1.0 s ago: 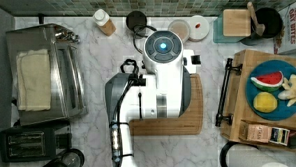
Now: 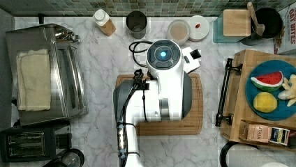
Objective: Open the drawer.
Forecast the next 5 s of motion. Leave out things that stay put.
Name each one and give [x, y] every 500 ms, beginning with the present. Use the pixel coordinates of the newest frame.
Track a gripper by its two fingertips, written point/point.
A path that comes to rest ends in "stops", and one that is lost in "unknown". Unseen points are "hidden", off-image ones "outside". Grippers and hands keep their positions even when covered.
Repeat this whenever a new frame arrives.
gripper: [183, 84]/[160, 77] [199, 80]/[176, 74] [219, 80]/[197, 76] [235, 89]/[214, 83] [242, 95]/[222, 88] [237, 89]/[217, 82] [233, 86]/[213, 80] [236, 84]/[216, 79] [230, 95]/[211, 89] [230, 99]/[211, 93] [226, 100]/[208, 93]

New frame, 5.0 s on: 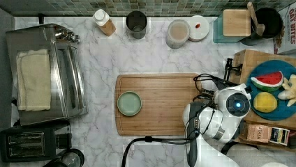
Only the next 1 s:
wooden drawer with black handle: [250, 96] [248, 96] [237, 94]
gripper: [226, 100]/[208, 93] [226, 99]/[209, 92] [212, 95]/[196, 86]

